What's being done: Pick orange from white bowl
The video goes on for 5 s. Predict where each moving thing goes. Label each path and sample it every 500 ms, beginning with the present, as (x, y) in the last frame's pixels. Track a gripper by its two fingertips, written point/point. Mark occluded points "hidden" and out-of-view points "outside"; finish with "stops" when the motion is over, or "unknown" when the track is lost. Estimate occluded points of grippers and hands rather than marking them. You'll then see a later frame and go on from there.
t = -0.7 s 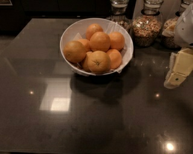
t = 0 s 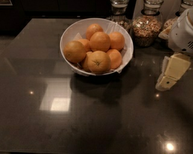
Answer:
robot gripper: (158, 88)/(159, 36) (137, 89)/(142, 37) (115, 89)/(125, 37) (109, 88)/(121, 38) (90, 84)/(111, 39) (78, 79)/(101, 37) (79, 79)/(103, 39) (83, 79)/(105, 43) (86, 77)/(105, 46) (86, 76)/(104, 46) (86, 72)/(103, 45)

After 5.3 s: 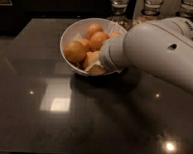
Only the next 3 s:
orange: (99, 62) (99, 62) (100, 62) (100, 62) (100, 62) (101, 58) (105, 45)
robot gripper: (87, 72)/(103, 45) (88, 72)/(105, 48) (89, 72)/(104, 50) (89, 72)/(104, 50) (90, 72)/(104, 50) (92, 68)/(106, 46) (97, 57)/(111, 34)

